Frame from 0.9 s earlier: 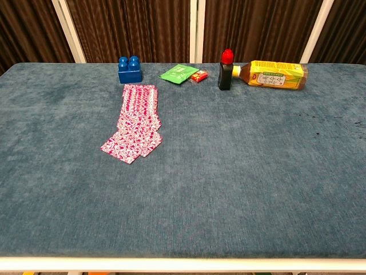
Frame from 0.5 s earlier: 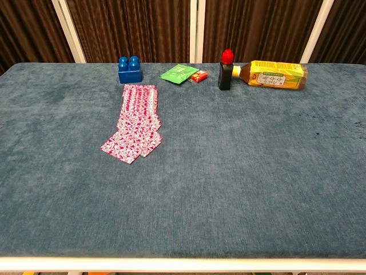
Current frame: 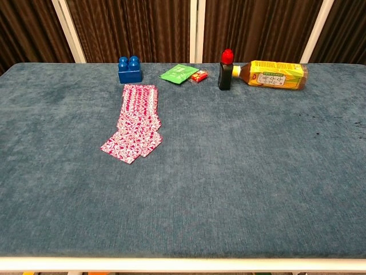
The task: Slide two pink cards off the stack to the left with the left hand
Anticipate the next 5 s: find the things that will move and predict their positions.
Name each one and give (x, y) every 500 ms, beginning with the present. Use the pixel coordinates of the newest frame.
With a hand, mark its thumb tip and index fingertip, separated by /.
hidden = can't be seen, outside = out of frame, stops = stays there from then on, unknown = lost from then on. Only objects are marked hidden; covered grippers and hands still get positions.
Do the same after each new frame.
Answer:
pink patterned card: (124, 148) (124, 148) (124, 148) (123, 148) (118, 147) (94, 139) (73, 131) (66, 128) hidden (66, 128) (66, 128)
white robot hand with black fingers: outside (0, 171)/(38, 137) (75, 171)/(108, 142) (97, 167)/(126, 140) (94, 167)/(123, 142) (71, 159)/(100, 136) (54, 147)/(80, 124) (59, 137)/(85, 112) (94, 162)/(122, 137) (100, 162)/(127, 138) (86, 168)/(115, 145)

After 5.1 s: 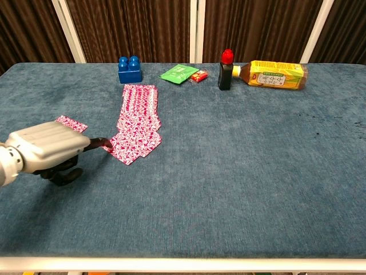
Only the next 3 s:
pink patterned card: (124, 148) (124, 148) (124, 148) (116, 152) (86, 161) (66, 166) (66, 166)
white robot hand with black fingers: (82, 170)/(112, 147) (83, 161)/(113, 137) (98, 164)/(126, 141) (86, 174)/(116, 150) (53, 177)/(85, 153) (25, 152)/(53, 124) (11, 100)/(18, 50)

